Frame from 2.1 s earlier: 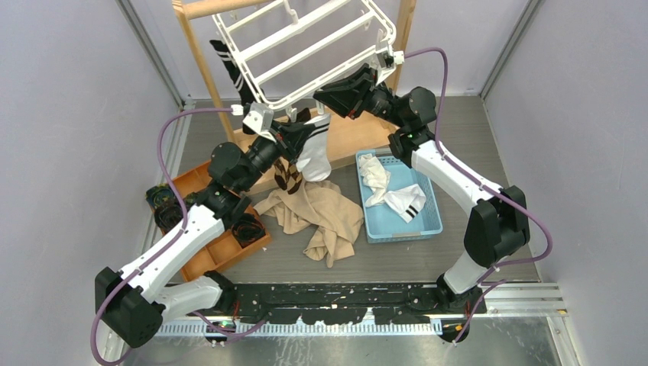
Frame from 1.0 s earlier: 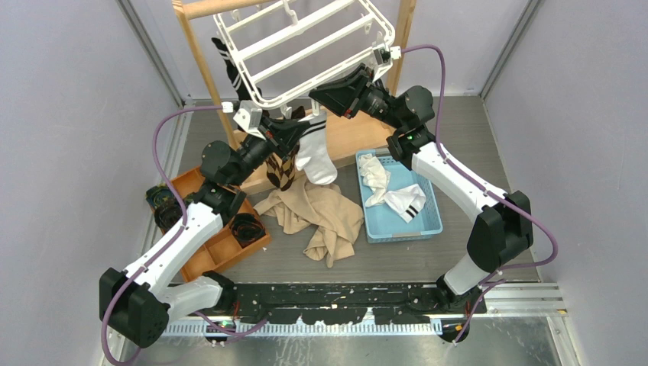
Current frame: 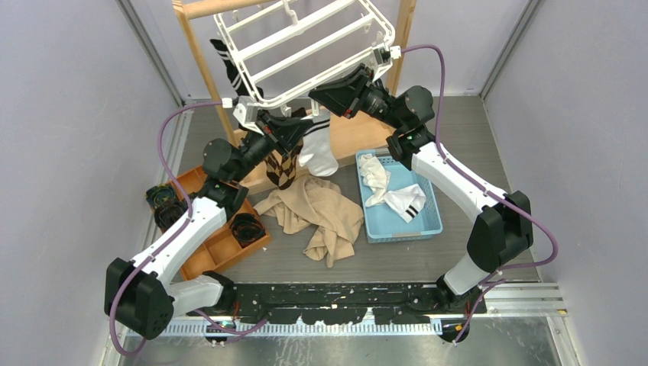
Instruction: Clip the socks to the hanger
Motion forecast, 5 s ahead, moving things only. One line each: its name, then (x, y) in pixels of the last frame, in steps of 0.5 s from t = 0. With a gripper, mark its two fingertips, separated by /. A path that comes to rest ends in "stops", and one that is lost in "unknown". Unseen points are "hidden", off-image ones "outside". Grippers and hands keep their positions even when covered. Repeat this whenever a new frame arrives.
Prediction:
white sock with black stripes: (317, 148) (319, 149) (318, 148) (315, 144) (311, 149) (301, 153) (304, 147) (324, 125) (322, 134) stops
robot's left gripper: (310, 118)/(310, 119) (310, 118)/(311, 119) (309, 116)/(310, 117) (307, 111)/(308, 111) (307, 110)/(308, 110) (302, 111)/(303, 112) (288, 114)/(295, 118) (272, 125)/(285, 132) (264, 163)/(280, 171) (262, 182)/(277, 187) (262, 183)/(277, 187)
robot's right gripper: (309, 94)/(310, 90) (309, 94)/(310, 91) (308, 94)/(310, 91) (309, 93)/(310, 90) (305, 103)/(308, 93) (313, 118)/(319, 100) (341, 147)/(351, 126) (370, 175)/(389, 162) (389, 199)/(412, 189) (393, 208)/(414, 192) (395, 201)/(415, 183)

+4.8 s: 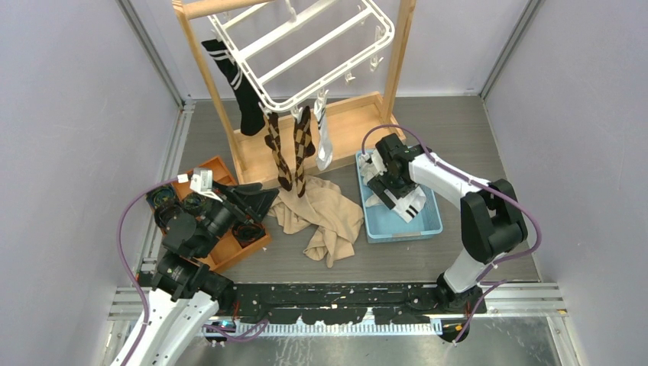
white sock with black stripes: (323, 136) (330, 125) (327, 130) (332, 127) (333, 127) (334, 126) (336, 123) stops
white sock with black stripes: (405, 201) (405, 201) (405, 201) (397, 198) (392, 198) (391, 198) (391, 198) (385, 187) (380, 175) (363, 162) (354, 151)
robot's left gripper: (262, 183)/(277, 187) (263, 183)/(278, 187) (263, 183)/(278, 186) (267, 182)/(280, 187) (275, 181)/(285, 185) (278, 182)/(287, 185) (278, 182)/(287, 185) (281, 182)/(289, 187) (295, 182)/(300, 192) (319, 195)/(325, 207) (318, 186)/(329, 188)
robot's right gripper: (393, 206)/(413, 188) (401, 195)/(418, 181) (405, 197)/(410, 193) (403, 184)/(403, 184) (388, 194)/(389, 194) (390, 192)/(409, 180) (396, 192)/(404, 185) (403, 183)/(403, 182) (395, 169)/(396, 169) (372, 154)/(373, 154) (365, 146)/(366, 147)

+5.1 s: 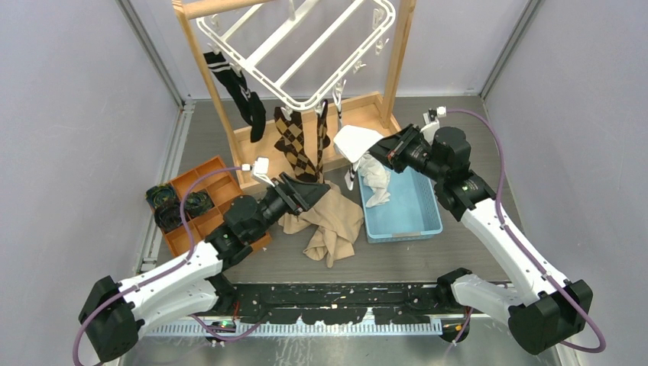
white sock with black stripes: (353, 149) (337, 151) (330, 150) (328, 145) (331, 146) (322, 184) (326, 211) (326, 234) (331, 230) (332, 220) (332, 220)
robot's left gripper: (318, 187)/(328, 184) (328, 195)/(326, 176) (334, 186)/(329, 172) (328, 170)/(323, 162) (317, 165)/(317, 164) (301, 177)/(302, 176) (304, 205)/(305, 206) (315, 211)/(315, 212) (317, 206)/(317, 208) (319, 197)/(320, 203) (293, 196)/(307, 224)
robot's right gripper: (364, 145)/(364, 146) (346, 148)/(346, 148) (337, 150)/(337, 150) (337, 147)/(337, 148) (340, 151)/(340, 152) (351, 161)/(359, 165) (341, 192)/(348, 172) (323, 222)/(321, 193) (313, 223)/(312, 197) (314, 210)/(314, 210) (323, 216)/(323, 215)

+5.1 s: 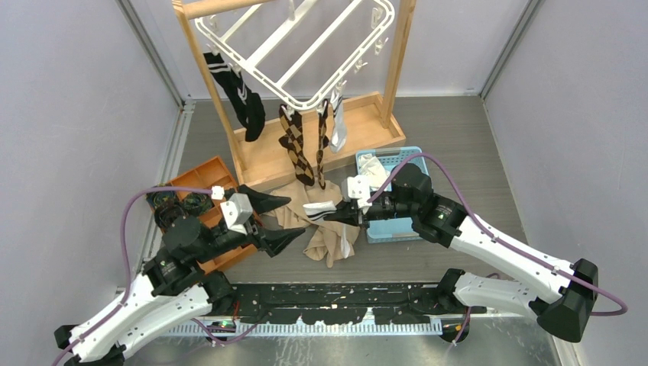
white sock with black stripes: (332, 220) (329, 219) (330, 217) (330, 217) (328, 220) (324, 224) (324, 226) (326, 233) (330, 238) stops
robot's left gripper: (294, 200)/(307, 227) (309, 200)/(316, 215) (315, 199)/(320, 209) (316, 202)/(317, 204) (315, 202)/(315, 203) (317, 203)/(318, 204) (313, 204)/(314, 206) (310, 205)/(314, 214) (300, 209)/(309, 226) (310, 208)/(316, 219) (319, 213)/(320, 215)
robot's right gripper: (324, 216)/(324, 216) (320, 213)/(320, 213) (319, 212)/(319, 211) (321, 211)/(321, 211) (321, 219)/(322, 198) (319, 210)/(320, 201) (319, 205)/(319, 204) (320, 209)/(320, 208) (325, 216)/(325, 215) stops

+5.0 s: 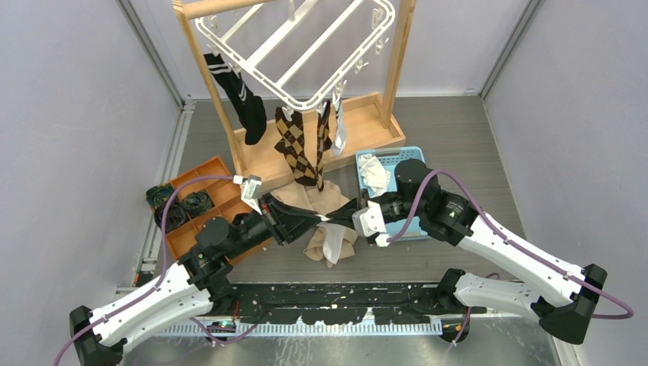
white sock with black stripes: (331, 239) (324, 237) (325, 236) (323, 230) (326, 230) (326, 234) (326, 233) (325, 233) (324, 233) (325, 228) (326, 224)
robot's left gripper: (318, 213)/(320, 216) (317, 214)/(317, 215) (322, 212)/(322, 213) (318, 207)/(318, 208) (294, 200)/(303, 223) (317, 210)/(323, 228) (317, 210)/(321, 222) (317, 209)/(320, 219) (316, 211)/(319, 221) (319, 215)/(319, 217) (312, 209)/(313, 211)
robot's right gripper: (326, 218)/(326, 218) (329, 226)/(326, 203) (326, 226)/(325, 203) (327, 218)/(327, 214) (327, 218)/(327, 217) (324, 220)/(324, 219) (324, 220)/(324, 219) (324, 220)/(324, 219) (324, 218)/(323, 217) (323, 218)/(323, 217) (364, 149)/(377, 129)

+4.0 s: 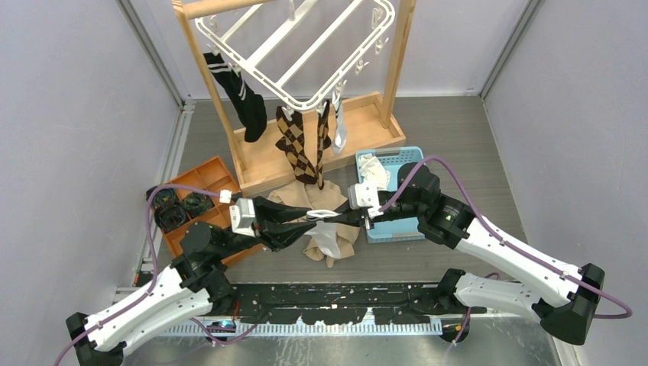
white sock with black stripes: (324, 233) (325, 228) (326, 223) (327, 219) (328, 214) (329, 210) (330, 207) stops
robot's left gripper: (314, 210)/(317, 221) (318, 215)/(319, 217) (313, 210)/(313, 211) (314, 205)/(314, 206) (325, 192)/(326, 193) (332, 189)/(332, 190) (332, 187)/(332, 188) (333, 183)/(334, 184) stops
robot's right gripper: (324, 218)/(324, 217) (323, 218)/(323, 217) (354, 168)/(364, 147) (375, 87)/(386, 63) (367, 78)/(372, 51) (362, 77)/(366, 52) (352, 72)/(356, 47) (348, 70)/(350, 47) (348, 74)/(349, 54) (351, 72)/(352, 52) (354, 71)/(355, 52)

